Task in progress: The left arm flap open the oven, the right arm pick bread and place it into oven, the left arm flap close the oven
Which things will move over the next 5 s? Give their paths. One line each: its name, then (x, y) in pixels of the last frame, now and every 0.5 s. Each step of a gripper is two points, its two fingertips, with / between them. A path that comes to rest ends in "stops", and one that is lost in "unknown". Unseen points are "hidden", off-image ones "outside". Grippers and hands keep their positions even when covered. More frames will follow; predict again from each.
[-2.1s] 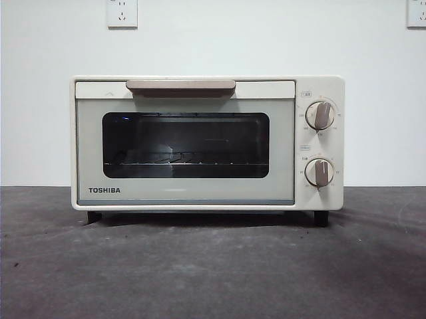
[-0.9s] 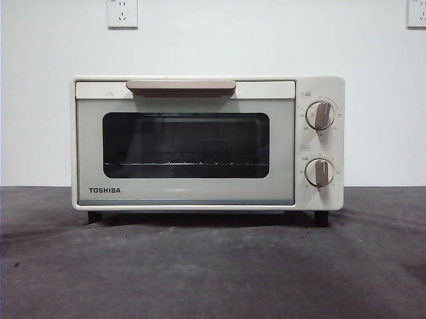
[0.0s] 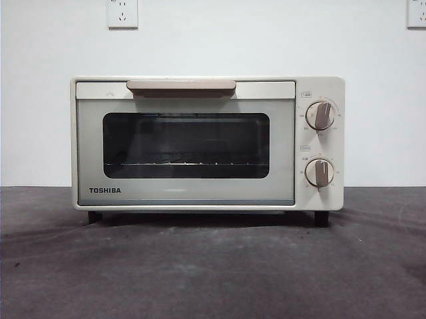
left gripper: outside outside outside outside outside outside outside outside (112, 24)/(117, 18) (163, 55)/(169, 49) (174, 79)/(180, 74)

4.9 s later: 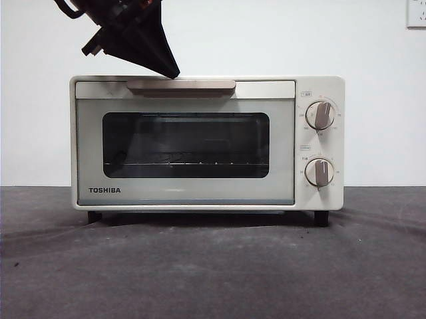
oven door with glass window: (186, 143) (186, 143) (184, 143) (179, 151) (177, 164) (172, 215) (172, 221) stops
golden bread: hidden hidden hidden hidden hidden hidden hidden (374, 1) (276, 60) (235, 105) (223, 131)
left gripper: (173, 78)/(178, 73) (178, 82)/(183, 77) (176, 90)/(182, 86) (157, 119)/(163, 113) (148, 142)/(155, 136) (144, 181)/(152, 174) (100, 41)/(108, 34) outside outside outside outside
right gripper: outside outside outside outside outside outside outside outside (233, 63)/(268, 73) (217, 94)/(249, 106) (211, 120)/(239, 132)

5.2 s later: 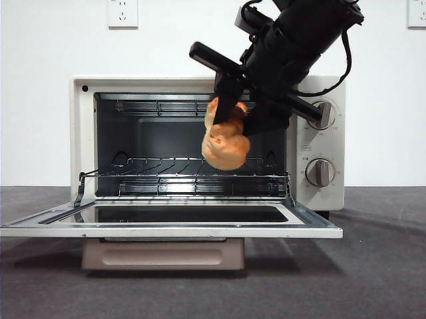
oven door with glass window: (172, 223) (172, 223) (172, 223) (172, 223) (172, 223) (172, 223) (172, 223) (173, 218) (180, 155) (186, 143) (186, 143)
golden bread: (226, 135) (230, 140) (230, 153) (230, 153) (230, 153) (230, 153) (230, 153) (232, 152) hidden (230, 148) (230, 148)
left gripper: outside outside outside (55, 16)/(64, 9) (47, 93)/(53, 87) (21, 190)/(26, 184) (1, 247)/(4, 243) (4, 253)/(12, 245) (58, 154)/(61, 149) (79, 82)/(81, 78) (85, 50)/(87, 46)
right gripper: (214, 124)/(242, 136) (212, 130)/(249, 140) (213, 128)/(259, 146) (273, 48)/(290, 47) outside outside outside outside outside outside outside

